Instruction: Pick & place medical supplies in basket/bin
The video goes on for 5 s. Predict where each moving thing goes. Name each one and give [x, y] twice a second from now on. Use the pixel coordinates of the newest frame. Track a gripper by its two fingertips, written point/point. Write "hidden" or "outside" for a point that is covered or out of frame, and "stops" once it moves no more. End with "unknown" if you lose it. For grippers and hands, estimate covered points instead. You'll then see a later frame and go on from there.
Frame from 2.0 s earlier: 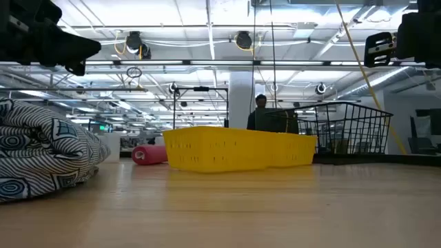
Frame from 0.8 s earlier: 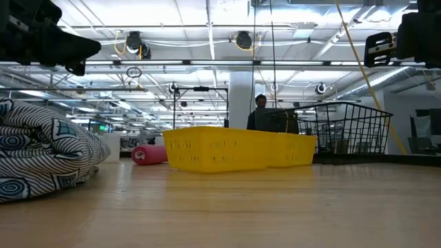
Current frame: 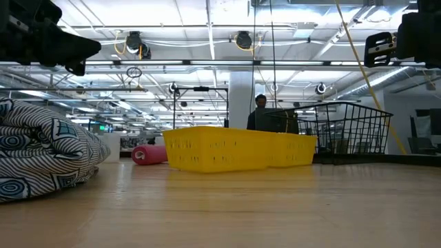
robot's left gripper: [102, 45]/[100, 44] [102, 45]/[100, 44] [102, 45]/[100, 44] [102, 45]/[100, 44] [102, 45]/[100, 44] [102, 45]/[100, 44] [102, 45]/[100, 44] [102, 45]/[100, 44] [99, 12]/[97, 9] outside outside

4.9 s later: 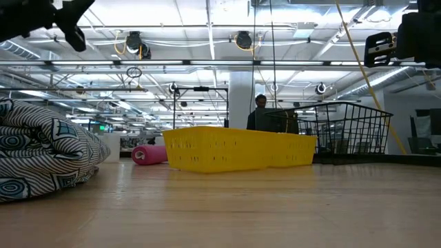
folded patterned cloth: [31, 149] [31, 149] [31, 149] [31, 149] [32, 150] [72, 154] [101, 156] [86, 156] [57, 154] [47, 149] [56, 149]
robot's left gripper: outside outside [40, 20]/outside outside outside outside/[22, 174] [16, 200]/[47, 176] [10, 201]/[13, 199] outside outside outside
robot's right gripper: [408, 47]/[408, 47] [408, 47]/[408, 47] [408, 47]/[408, 47] [408, 47]/[408, 47] [408, 47]/[408, 47] [408, 47]/[408, 47] [408, 47]/[408, 47] [408, 47]/[408, 47] [408, 47]/[408, 47] [408, 47]/[408, 47] outside

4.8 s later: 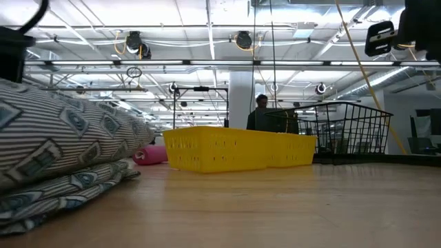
folded patterned cloth: [54, 150] [60, 148] [60, 147] [55, 148] [55, 148] [55, 148] [55, 149] [57, 153] [62, 156] [69, 158] [69, 152]
robot's left gripper: outside [17, 181]/[17, 178] outside [5, 34]/outside outside outside outside outside outside [18, 147]/outside [52, 123]/outside
robot's right gripper: [410, 21]/[410, 21] outside outside outside outside outside [415, 1]/[415, 1] stops

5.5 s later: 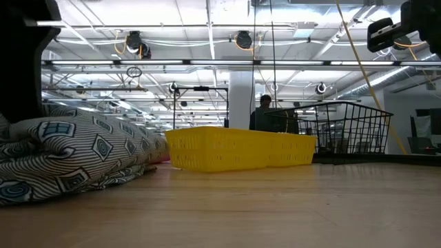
folded patterned cloth: [69, 153] [69, 154] [70, 159] [78, 156] [77, 145] [67, 132] [57, 118] [50, 116] [50, 117] [48, 118] [52, 143]
robot's left gripper: [31, 126]/outside [56, 120]/outside [47, 180]/outside [38, 208]/outside [28, 241]/[27, 243] [33, 86]/[32, 86] [46, 51]/[46, 50] [27, 64]/[27, 64] [31, 73]/[30, 73] [17, 69]/[7, 61] outside

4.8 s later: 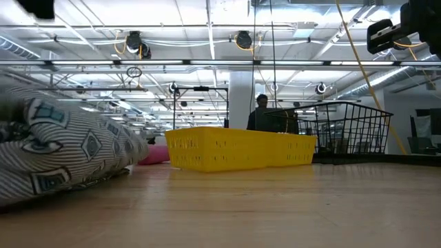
folded patterned cloth: [52, 145] [52, 140] [52, 140] [69, 143] [86, 146] [132, 138] [140, 143] [135, 105] [130, 67] [144, 17] [190, 1]
yellow plastic basket: [218, 149] [218, 149] [218, 149] [221, 147] [223, 146] [225, 145] [222, 144] [225, 137] [228, 130] [221, 139] [215, 148]
yellow plastic basket: [274, 149] [274, 149] [274, 149] [276, 147] [278, 144] [278, 143] [278, 141] [277, 144] [276, 148] stops
robot's left gripper: [48, 25]/[48, 6] outside outside [12, 173]/[52, 134] [77, 159]/[103, 124] [107, 144]/[128, 109] [121, 151]/[141, 122] [127, 144]/[128, 143] [118, 92]/[119, 89] outside outside

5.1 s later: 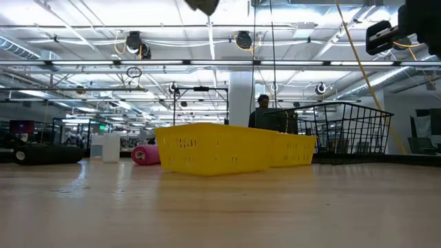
folded patterned cloth: [200, 1] hidden hidden hidden [217, 0] [209, 1] [217, 2] [225, 2] [234, 3] [247, 6] [258, 8]
robot's right gripper: [405, 11]/[405, 11] [346, 46]/[346, 46] [340, 16]/[331, 27] outside outside outside outside outside outside outside outside

